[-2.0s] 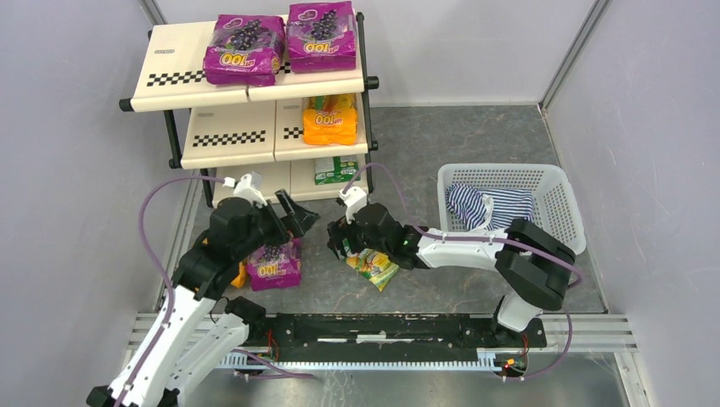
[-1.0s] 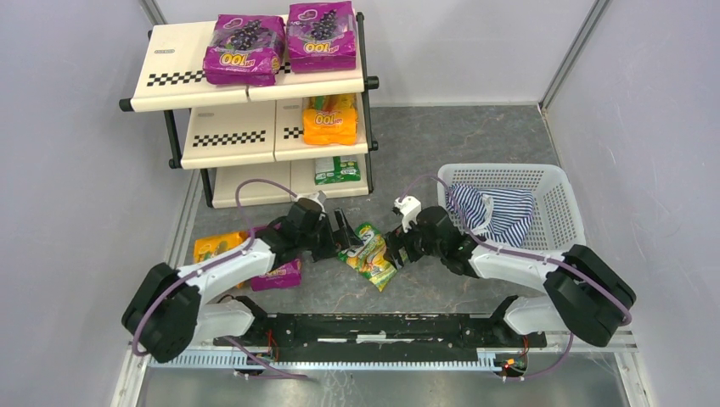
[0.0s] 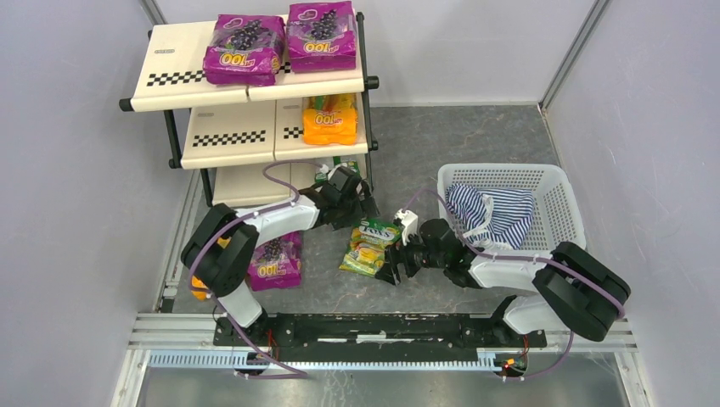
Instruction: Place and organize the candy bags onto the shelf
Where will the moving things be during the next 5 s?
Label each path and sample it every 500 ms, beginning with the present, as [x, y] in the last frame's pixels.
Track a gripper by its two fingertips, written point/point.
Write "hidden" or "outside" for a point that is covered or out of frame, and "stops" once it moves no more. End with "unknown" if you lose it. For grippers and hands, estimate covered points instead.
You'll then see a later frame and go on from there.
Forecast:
green and yellow Fox's candy bag: [370, 247] [370, 248] [369, 248] [370, 248] [370, 247] [365, 244] [371, 225] [384, 208] [388, 205] stops
robot's left gripper: [351, 222]/[377, 213] [325, 231]/[351, 222] [339, 262]/[353, 256] [349, 263]/[360, 258] [348, 268]/[358, 263] [343, 268]/[354, 263] [344, 234]/[363, 228] [351, 230]/[363, 227] [363, 235]/[368, 230] [376, 231]/[377, 227] [385, 224]/[385, 221]
robot's right gripper: [376, 275]/[392, 260] [376, 242]/[396, 228] [374, 239]/[393, 233] [383, 235]/[403, 229] [376, 240]/[392, 237] [372, 239]/[374, 239] [379, 222]/[380, 222] [398, 206]/[398, 206] [403, 204]/[403, 205] [406, 208]/[406, 208] [406, 211]/[405, 211]

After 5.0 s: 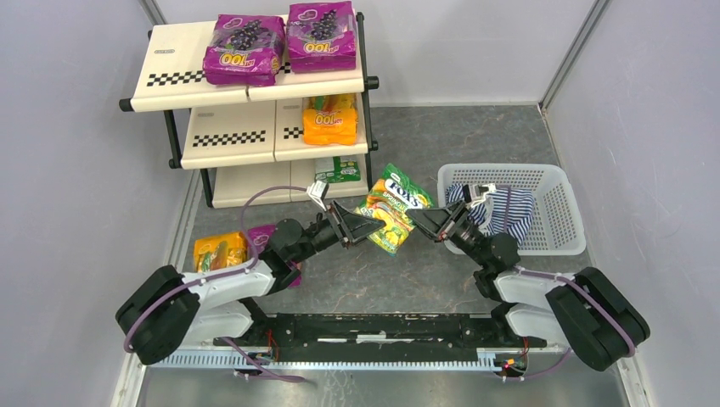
green and yellow Fox's candy bag: [393, 208] [359, 211] [309, 208] [280, 178] [282, 169] stops
robot's left gripper: [384, 224]/[385, 221] [354, 222]/[355, 219] [307, 215]/[307, 211] [281, 186]/[281, 182] [284, 177]/[283, 174] [290, 166]/[289, 162] [291, 167]/[289, 160] [290, 178]/[286, 161] [286, 184]/[284, 174] [288, 194]/[286, 176] [281, 213]/[291, 193]
robot's right gripper: [406, 211]/[405, 212] [412, 211]/[411, 213] [406, 213]/[409, 212] [404, 208]/[409, 206] [406, 205]/[412, 204] [406, 207]/[413, 205] [407, 207]/[413, 205] [407, 208]/[414, 207] [407, 208]/[414, 207] [399, 215]/[412, 212] [358, 262]/[372, 253]

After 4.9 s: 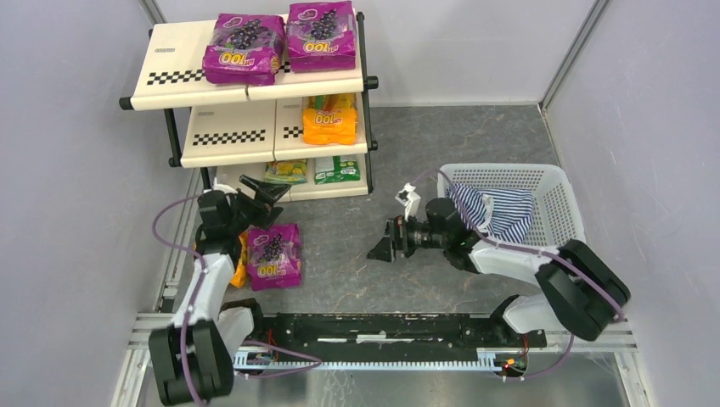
purple candy bag: [274, 256] [274, 256] [274, 256] [275, 257] [298, 250] [321, 243] [336, 238] stops
robot's left gripper: [282, 207]/[289, 187] [269, 213]/[288, 199] [254, 225]/[280, 213] [253, 226]/[279, 214] [262, 228]/[287, 216] [315, 256]/[334, 248] [314, 275]/[332, 258] [326, 270]/[340, 248] [328, 264]/[341, 245] [325, 262]/[338, 244] [320, 262]/[335, 243]
robot's right gripper: [368, 255]/[382, 246] [314, 280]/[328, 271] [292, 275]/[301, 271] [296, 268]/[296, 268] [360, 253]/[360, 253] [356, 258]/[356, 258] [349, 258]/[349, 258] [348, 257]/[348, 257] [346, 265]/[359, 257] [340, 268]/[358, 257] [340, 269]/[344, 268]

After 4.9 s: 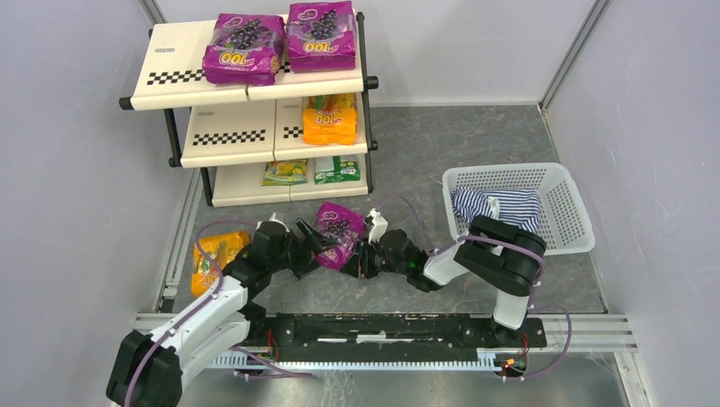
purple candy bag: [336, 236] [331, 234] [330, 234] [330, 234] [331, 233] [333, 231] [336, 225] [342, 225] [350, 223] [354, 222] [348, 217]
robot's left gripper: [320, 262]/[335, 244] [317, 263]/[333, 244] [304, 247]/[322, 227] [286, 243]/[303, 221] [295, 262]/[311, 240] [297, 262]/[313, 241] [314, 264]/[322, 240] [329, 251]/[337, 228] [339, 235]/[347, 214] [343, 230]/[349, 218] [340, 226]/[345, 215]
robot's right gripper: [340, 269]/[344, 268] [333, 257]/[333, 257] [335, 256]/[348, 244] [337, 283]/[336, 252] [327, 270]/[323, 255] [331, 257]/[330, 253] [337, 247]/[337, 247] [343, 243]/[343, 243] [346, 241]/[346, 241] [349, 251]/[352, 233] [387, 220]/[412, 193]

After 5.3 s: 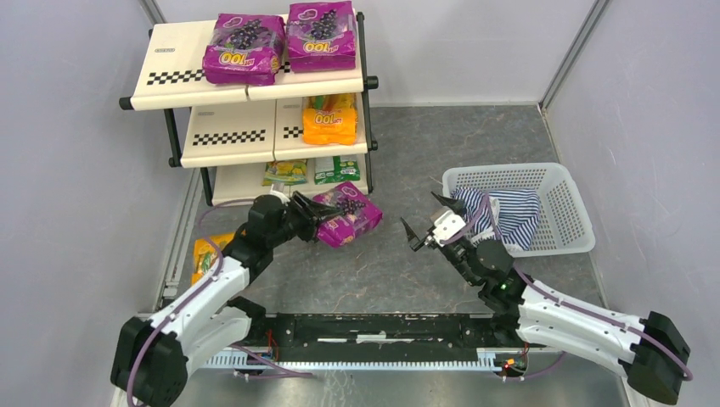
purple candy bag: [344, 215] [331, 153] [304, 44] [210, 17] [128, 34] [152, 45] [169, 48] [171, 53] stops
robot's left gripper: [337, 220]/[341, 210] [328, 170]/[329, 160] [292, 41]/[296, 31] [184, 10]/outside [136, 44]/[134, 29] [156, 55]/[152, 40] [173, 57]/[169, 37] [174, 72]/[173, 37] [165, 94]/[175, 60] [155, 91]/[164, 70] [162, 84]/[169, 67]
robot's right gripper: [401, 217]/[429, 193] [412, 220]/[441, 196] [417, 224]/[446, 200] [418, 224]/[447, 201] [412, 227]/[440, 203] [408, 228]/[435, 203] [407, 229]/[434, 205] [405, 229]/[431, 205] [403, 232]/[429, 208] stops

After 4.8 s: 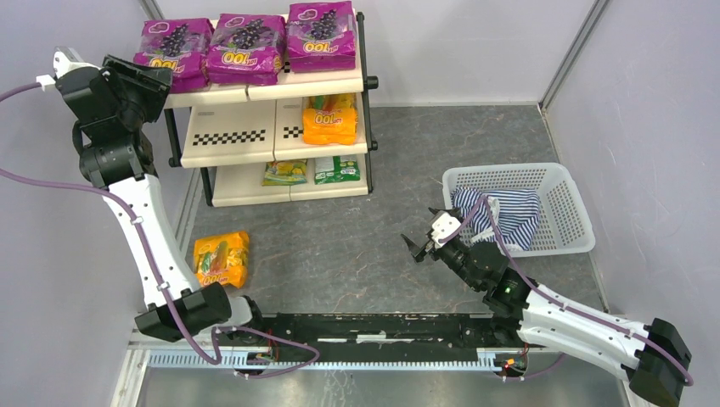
orange candy bag: [221, 263] [221, 263] [221, 263] [221, 263] [221, 263] [221, 263] [221, 263] [221, 263] [224, 262] [260, 261] [300, 265]
robot's left gripper: [162, 86]/[169, 69] [163, 77]/[169, 61] [154, 89]/[172, 60] [204, 181]/[231, 160] [227, 216]/[252, 196] [227, 236]/[250, 213] [194, 257]/[206, 227] [187, 265]/[192, 234] [195, 264]/[200, 233] [243, 249]/[250, 221] [306, 247]/[321, 224]
robot's right gripper: [401, 234]/[426, 209] [400, 236]/[425, 211] [399, 237]/[423, 212] [387, 244]/[408, 217] [328, 246]/[347, 230] [309, 252]/[328, 242] [324, 251]/[342, 240] [342, 271]/[358, 256] [356, 266]/[372, 250] [356, 264]/[374, 249] [344, 272]/[361, 263]

